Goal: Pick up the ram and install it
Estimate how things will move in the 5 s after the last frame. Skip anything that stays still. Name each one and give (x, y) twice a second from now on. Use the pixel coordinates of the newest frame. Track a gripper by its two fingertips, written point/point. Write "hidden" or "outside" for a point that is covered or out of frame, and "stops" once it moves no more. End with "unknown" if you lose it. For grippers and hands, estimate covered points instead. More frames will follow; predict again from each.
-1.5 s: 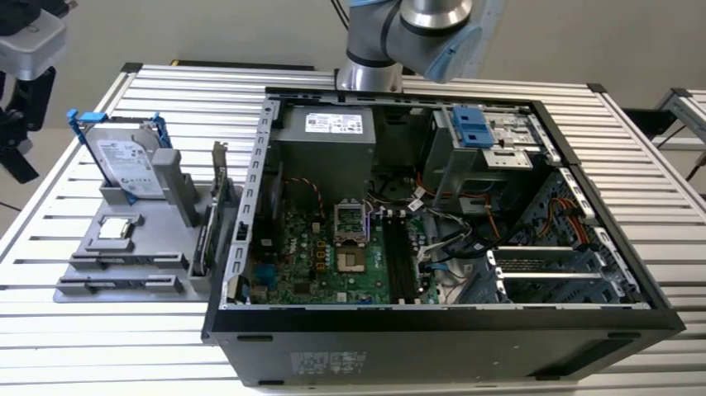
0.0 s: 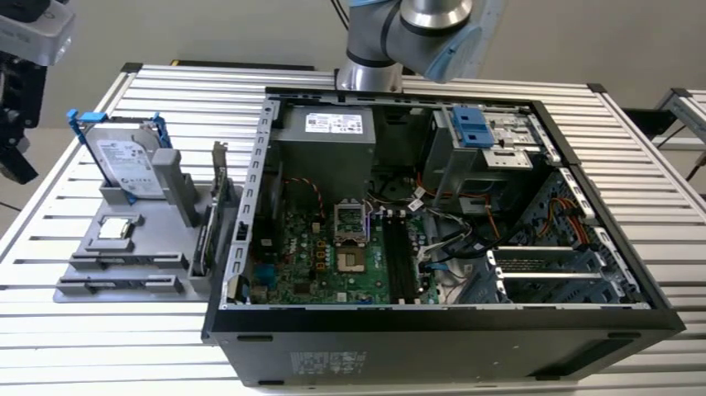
gripper: (25, 175)/(25, 175) (25, 175)/(25, 175) (26, 176)/(26, 176) (28, 177)/(28, 177) (28, 177)/(28, 177) (29, 177)/(29, 177) (31, 177)/(31, 177) (31, 178)/(31, 178) (43, 135)/outside stops

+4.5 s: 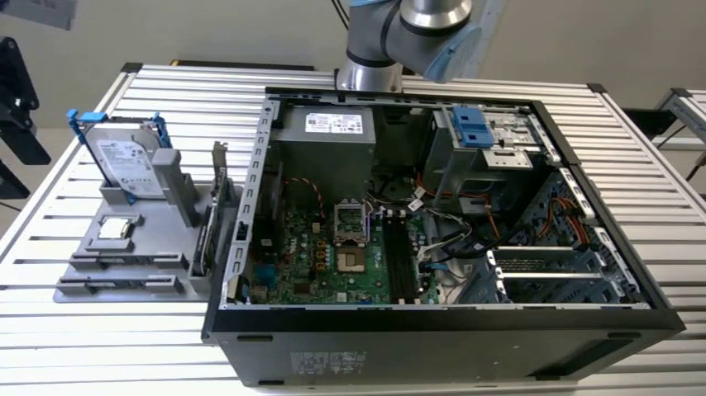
gripper: (43, 135)/outside (43, 135)/outside (44, 135)/outside (48, 139)/(4, 207) (51, 142)/(7, 210) (53, 144)/(10, 212) (53, 144)/(10, 212) (54, 146)/(11, 213) (56, 149)/(14, 217) (58, 152)/(17, 220) (60, 155)/(20, 222)

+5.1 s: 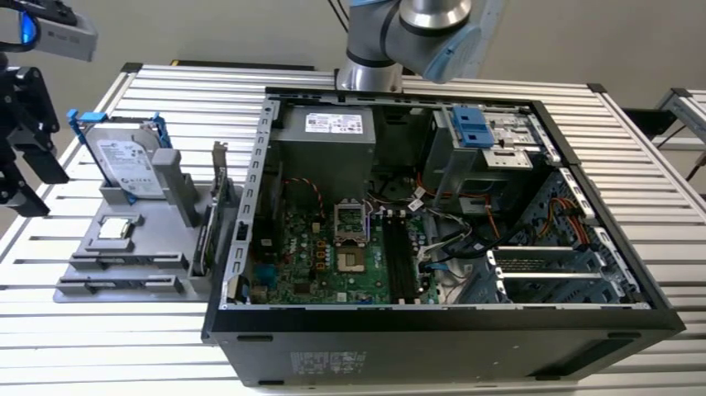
gripper: (61, 156)/(20, 223) (63, 159)/(23, 226) (65, 161)/(26, 228) (67, 164)/(28, 231) (69, 166)/(30, 233) (70, 168)/(33, 235) (72, 170)/(35, 237) stops

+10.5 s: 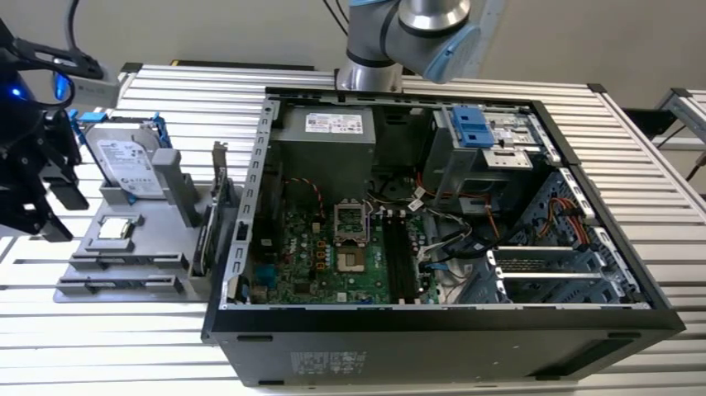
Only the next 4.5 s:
gripper: (81, 184)/(47, 250) (82, 186)/(48, 251) (83, 188)/(50, 253) (84, 189)/(51, 254) (85, 190)/(52, 255) (85, 191)/(53, 256) stops

